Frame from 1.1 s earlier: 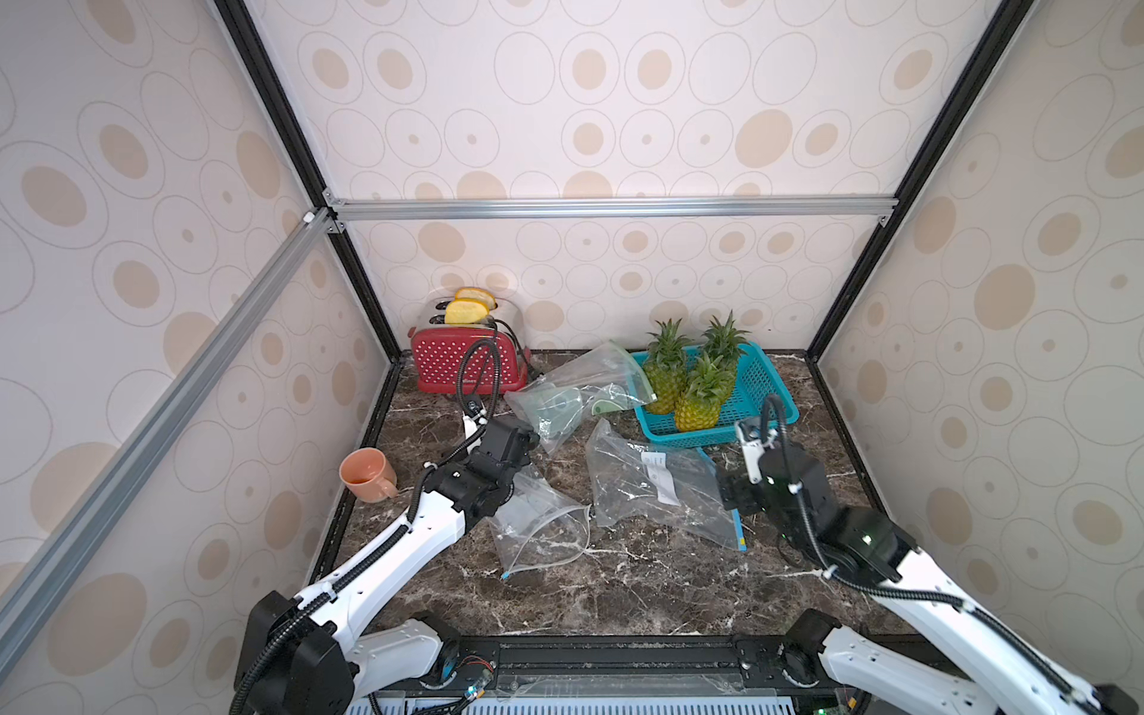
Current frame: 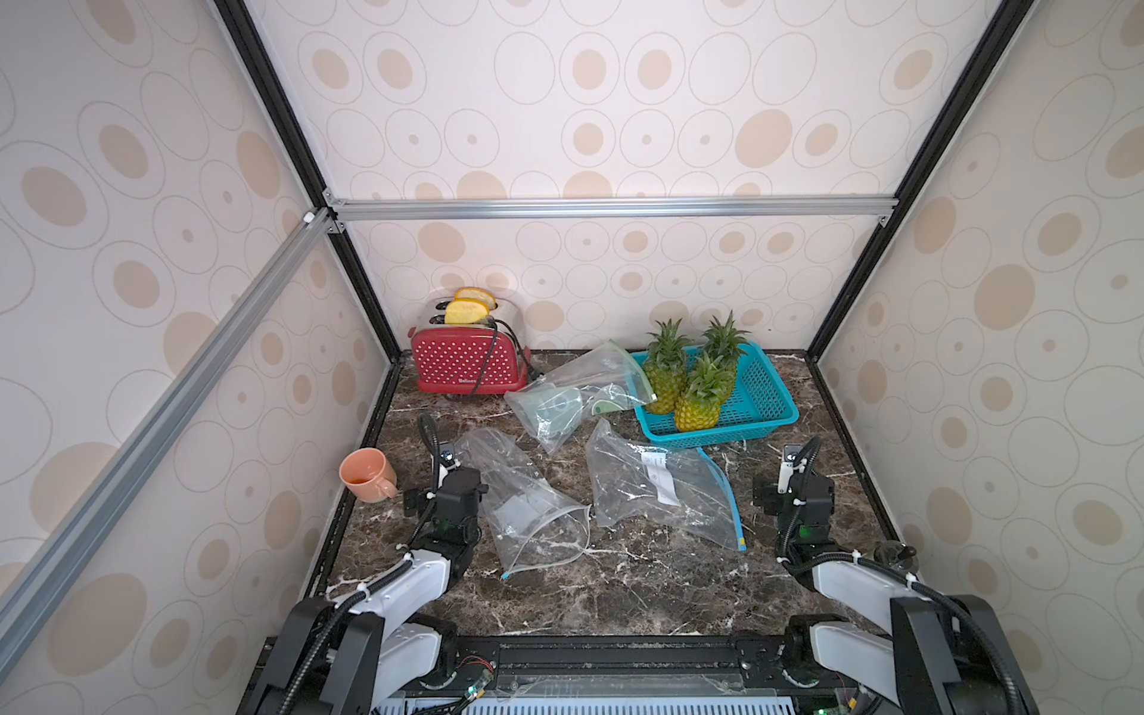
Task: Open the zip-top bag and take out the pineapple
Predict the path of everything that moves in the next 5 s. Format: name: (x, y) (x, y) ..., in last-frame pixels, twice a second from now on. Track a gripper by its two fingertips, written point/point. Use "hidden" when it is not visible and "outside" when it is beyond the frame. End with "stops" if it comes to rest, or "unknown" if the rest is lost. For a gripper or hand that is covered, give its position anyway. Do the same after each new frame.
left gripper: (445, 463)/(465, 465) (446, 450)/(466, 452) (444, 446)/(463, 447) (442, 444)/(462, 446) (440, 443)/(460, 445) (440, 443)/(459, 445) (440, 443)/(459, 445) (438, 463)/(459, 465) (437, 447)/(457, 449) stops
right gripper: (786, 470)/(806, 470) (785, 458)/(805, 458) (783, 448)/(803, 448) (782, 443)/(802, 443) (781, 442)/(801, 442) (781, 442)/(801, 442) (781, 442)/(801, 442) (780, 442)/(799, 442) (779, 442)/(799, 442) (779, 442)/(799, 442) (777, 459)/(797, 459)

